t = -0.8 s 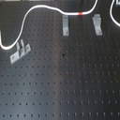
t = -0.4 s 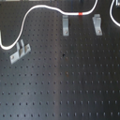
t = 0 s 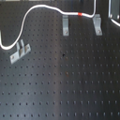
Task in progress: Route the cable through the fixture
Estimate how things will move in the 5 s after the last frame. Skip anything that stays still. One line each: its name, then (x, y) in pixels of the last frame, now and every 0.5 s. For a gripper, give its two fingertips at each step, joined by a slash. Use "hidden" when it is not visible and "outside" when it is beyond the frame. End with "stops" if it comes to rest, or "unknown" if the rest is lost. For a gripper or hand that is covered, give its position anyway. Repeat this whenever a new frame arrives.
white cable with red band: (61, 12) (62, 10) (62, 10) (62, 9) (62, 9) (62, 9) (62, 8) (62, 8) (62, 8) (62, 7) (61, 7)
robot gripper: outside (96, 11)/(96, 7) (92, 14)/(92, 10) (92, 18)/(93, 13) (94, 20)/(94, 16) (94, 20)/(94, 16) (94, 20)/(94, 16) (93, 21)/(94, 17) (91, 22)/(92, 17) (89, 22)/(90, 18) (85, 21)/(86, 17)

